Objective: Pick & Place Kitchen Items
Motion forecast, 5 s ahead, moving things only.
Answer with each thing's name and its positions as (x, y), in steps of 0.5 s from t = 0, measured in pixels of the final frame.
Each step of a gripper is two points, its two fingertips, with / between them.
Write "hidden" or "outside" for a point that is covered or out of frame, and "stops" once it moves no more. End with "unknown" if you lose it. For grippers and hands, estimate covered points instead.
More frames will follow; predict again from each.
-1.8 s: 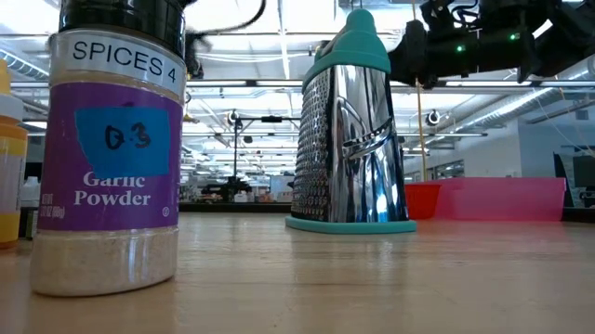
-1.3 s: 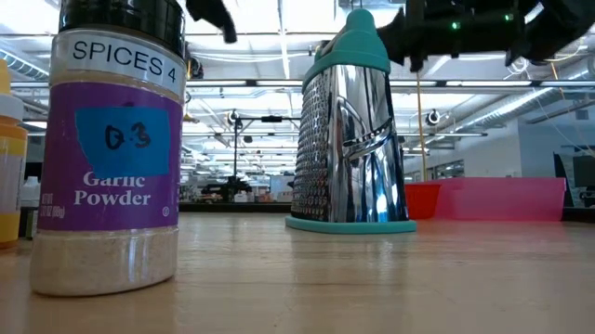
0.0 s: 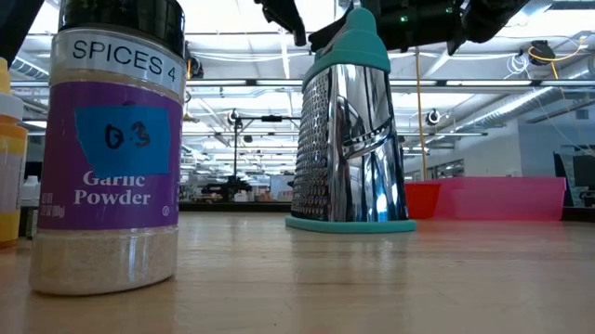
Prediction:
small grey item: (299, 36) (314, 37) (319, 32) (318, 33) (321, 39) hidden (398, 126) (408, 137) (413, 152) (406, 164) hidden
robot's left gripper: (303, 27)/(303, 24) (318, 23)/(318, 20) (321, 21)/(321, 18) (318, 26)/(318, 20) (293, 38)/(294, 35) (262, 54)/(263, 51) (257, 65)/(258, 62) (233, 95)/(233, 93) (190, 116)/(190, 113) stops
robot's right gripper: (311, 41)/(313, 49) (311, 40)/(313, 48) (309, 44)/(310, 49) (310, 49)/(310, 51) (315, 61)/(316, 63) (354, 90)/(355, 92) (390, 135)/(391, 136) (406, 152)/(408, 153) (407, 163)/(409, 164) (400, 175)/(402, 175) (395, 172)/(401, 174)

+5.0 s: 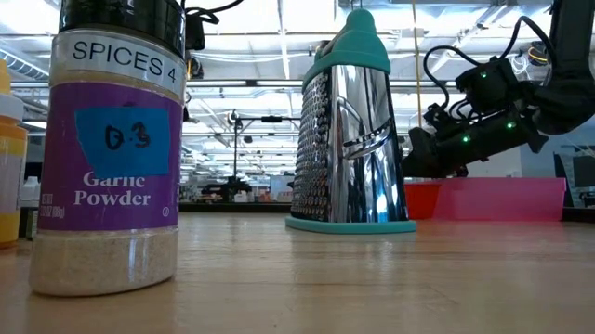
robot's left gripper: (189, 114)/(188, 111) (180, 108)/(177, 99) (111, 97)/(97, 83) (59, 111)/(42, 101) (30, 170)/(8, 168) (50, 188)/(31, 189) (60, 189)/(43, 189) (39, 193)/(20, 193) (52, 191)/(35, 191) (44, 190)/(42, 190) (45, 174)/(44, 174)
robot's right gripper: (395, 172)/(401, 174) (388, 155)/(395, 158) (383, 129)/(388, 134) stops

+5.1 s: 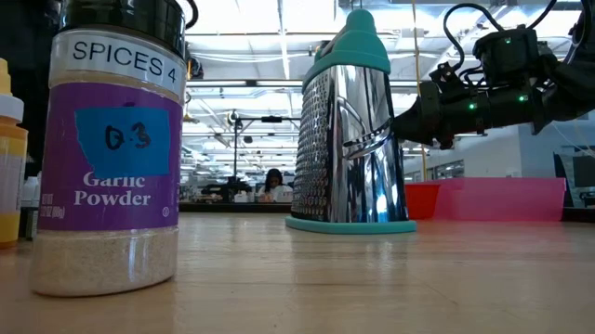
robot's left gripper: (47, 163)/(47, 163) (122, 86)/(121, 86) (205, 33)/(205, 33) (264, 53)/(264, 53) (313, 55)/(313, 55) (328, 52)/(328, 52) (334, 53)/(334, 53) (319, 62)/(320, 62) (262, 67)/(263, 66) (234, 79)/(234, 78) (172, 81)/(171, 79)
robot's right gripper: (384, 128)/(388, 133) (384, 128)/(388, 133) (360, 102)/(363, 109) (333, 71)/(335, 78) (332, 70)/(334, 77) (332, 74)/(336, 80) (334, 77)/(335, 79) (336, 84)/(338, 86) (373, 127)/(374, 128) (403, 160)/(404, 162) (407, 167)/(411, 169)

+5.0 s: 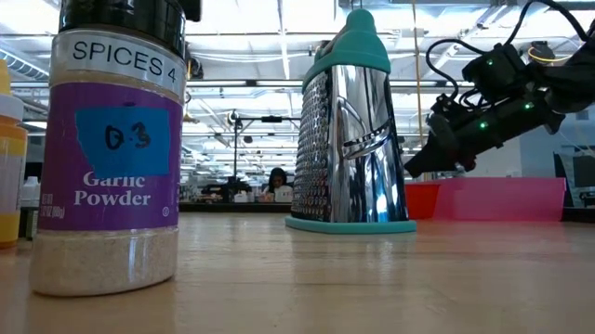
robot's left gripper: (172, 81)/(171, 79) (137, 75)/(137, 73) (111, 57)/(109, 54) (27, 67)/(20, 58) outside outside outside outside outside (21, 47)/(18, 45) (156, 27)/(155, 26)
robot's right gripper: (407, 167)/(411, 169) (407, 167)/(411, 169) (406, 166)/(411, 169) (406, 166)/(411, 169) (406, 166)/(411, 169) (406, 166)/(411, 169) (406, 166)/(411, 169) (406, 166)/(411, 169) (406, 166)/(411, 169) (406, 166)/(411, 169) (401, 155)/(405, 159)

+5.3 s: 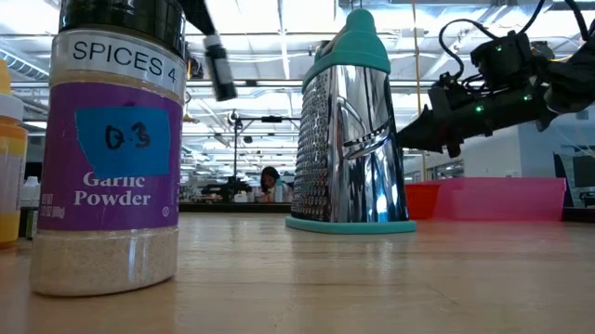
dark bottle with silver cap: (218, 67) (280, 96) hidden hidden hidden hidden hidden hidden hidden hidden hidden
robot's left gripper: (217, 30)/(217, 29) (277, 64)/(278, 64) (314, 73)/(314, 72) (330, 58)/(330, 58) (330, 58)/(331, 57) (331, 61)/(331, 59) (323, 67)/(324, 66) (293, 87)/(298, 84) (280, 93)/(283, 90) (249, 96)/(251, 92) (206, 87)/(206, 82)
robot's right gripper: (394, 137)/(397, 142) (378, 108)/(381, 114) (361, 84)/(364, 90) (344, 83)/(349, 90) (322, 75)/(326, 82) (324, 82)/(328, 86) (327, 91)/(332, 95) (339, 108)/(343, 113) (358, 123)/(362, 127) (361, 141)/(366, 145) (355, 153)/(360, 158)

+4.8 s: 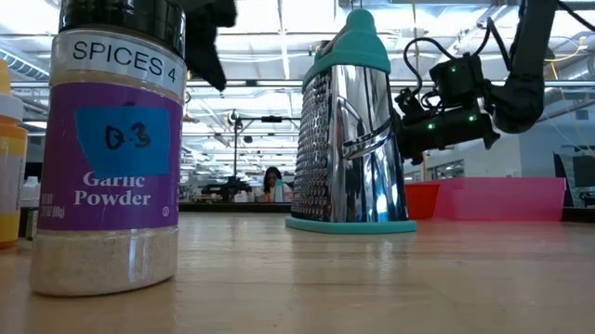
yellow squeeze bottle: (7, 160) (7, 160) (7, 160) (7, 160) (7, 160) (7, 160) (7, 160) (7, 160) (12, 161) (15, 139) hidden
robot's left gripper: (223, 84)/(225, 79) (193, 99)/(193, 94) (200, 96)/(200, 91) (197, 91)/(195, 84) (137, 57)/(122, 40) (49, 10)/outside (36, 67)/outside (33, 111)/outside (18, 140)/outside (28, 118)/outside (144, 60)/(142, 45)
robot's right gripper: (358, 149)/(363, 153) (345, 160)/(351, 164) (343, 157)/(355, 164) (342, 140)/(352, 147) (364, 105)/(371, 114) (369, 102)/(375, 113) (369, 104)/(375, 114) (369, 104)/(375, 115) (369, 106)/(375, 116) stops

